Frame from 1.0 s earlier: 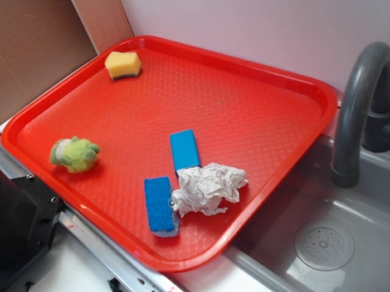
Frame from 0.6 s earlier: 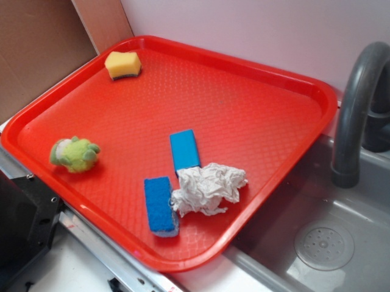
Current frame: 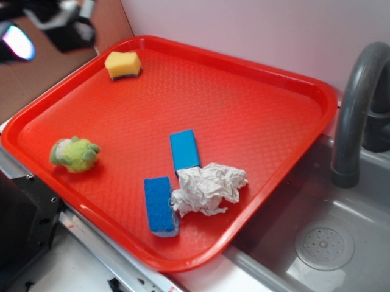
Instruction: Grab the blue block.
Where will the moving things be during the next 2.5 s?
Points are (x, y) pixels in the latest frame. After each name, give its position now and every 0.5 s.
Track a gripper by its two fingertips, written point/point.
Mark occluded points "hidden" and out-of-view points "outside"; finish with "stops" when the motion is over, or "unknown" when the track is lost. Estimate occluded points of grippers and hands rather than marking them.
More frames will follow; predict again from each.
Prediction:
blue block: (185, 153) (185, 153) (185, 153) (187, 154) (186, 155) (164, 134)
black robot gripper: (18, 58)/(76, 48) (103, 113)/(160, 99) (149, 154)/(205, 142) (162, 159)/(217, 149) (164, 159)/(208, 151) (147, 127)/(186, 133)

